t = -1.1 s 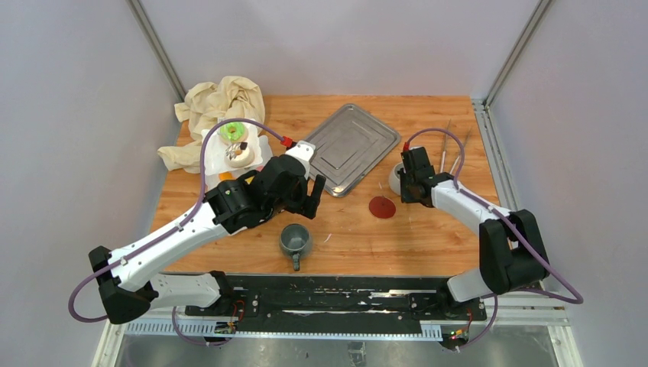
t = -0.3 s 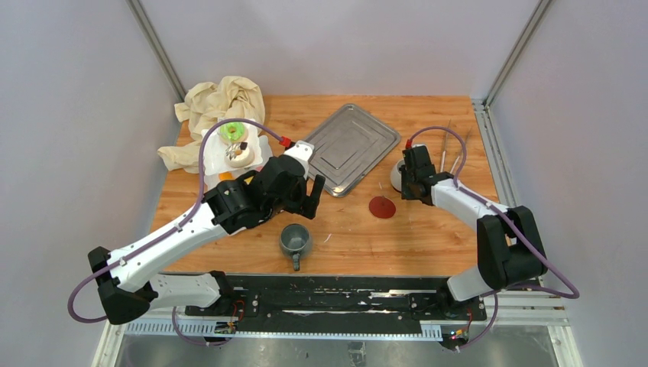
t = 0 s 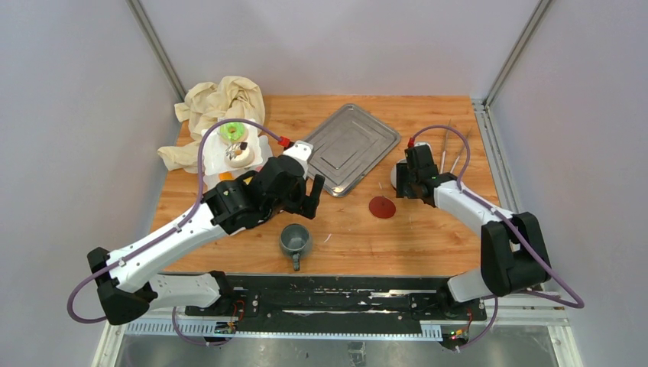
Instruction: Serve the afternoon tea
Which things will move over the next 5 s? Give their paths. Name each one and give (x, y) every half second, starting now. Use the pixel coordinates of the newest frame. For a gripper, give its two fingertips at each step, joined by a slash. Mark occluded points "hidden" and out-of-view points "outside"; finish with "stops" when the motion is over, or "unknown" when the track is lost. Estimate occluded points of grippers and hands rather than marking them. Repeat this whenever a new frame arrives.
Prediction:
dark grey mug: (295, 241) (295, 241) hidden hidden hidden hidden hidden (389, 205) stops
robot's left gripper: (289, 189)/(318, 201) (283, 219)/(313, 230) (280, 251)/(311, 255) (284, 261)/(305, 260) (290, 262)/(303, 262) (307, 251)/(311, 252) (356, 218)/(360, 220) (368, 213)/(372, 216) (372, 215)/(375, 218) stops
robot's right gripper: (402, 190)/(420, 190) (402, 187)/(426, 186) (404, 190)/(431, 189) (406, 193)/(434, 192) (406, 196)/(433, 194) (409, 198)/(437, 197) (434, 193)/(466, 196) (458, 195)/(493, 204) (463, 202)/(498, 211) stops

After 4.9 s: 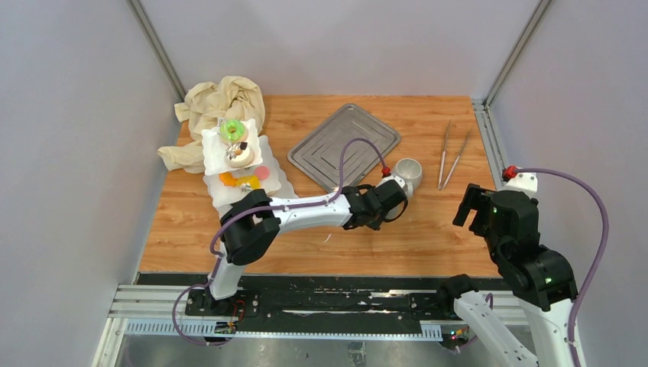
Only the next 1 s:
robot's left gripper: (369, 215)/(375, 219) (359, 209)/(382, 224) (331, 212)/(357, 232)
robot's right gripper: (463, 204)/(499, 213) (457, 205)/(493, 213) (440, 201)/(474, 208)

